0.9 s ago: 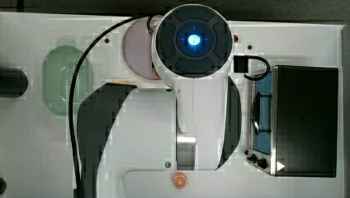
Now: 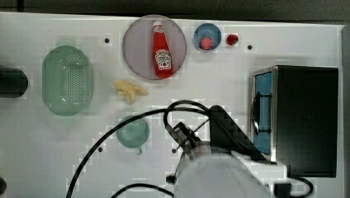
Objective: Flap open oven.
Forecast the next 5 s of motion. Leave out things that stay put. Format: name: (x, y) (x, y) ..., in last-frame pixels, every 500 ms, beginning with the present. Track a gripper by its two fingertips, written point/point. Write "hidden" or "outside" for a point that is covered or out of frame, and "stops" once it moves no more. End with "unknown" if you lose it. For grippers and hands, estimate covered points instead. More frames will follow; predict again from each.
blue oven door with black handle: (261, 113) (261, 113) (261, 113) (261, 113) (261, 113) (261, 113) (261, 113) (258, 113) (248, 112) (238, 112) (235, 111)
gripper: (205, 157)/(188, 137) (210, 148)/(202, 138) (237, 137)/(228, 129) (262, 118)/(251, 114) (280, 124)/(270, 123) (277, 123)/(268, 122) (268, 114)/(259, 114) (263, 112)/(254, 113) (242, 111)/(234, 111) (224, 114)/(216, 114) (214, 116)/(208, 116)

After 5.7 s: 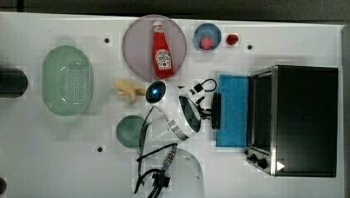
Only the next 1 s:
gripper: (207, 116)/(201, 116) (191, 97)/(184, 93) (199, 85)/(192, 78)

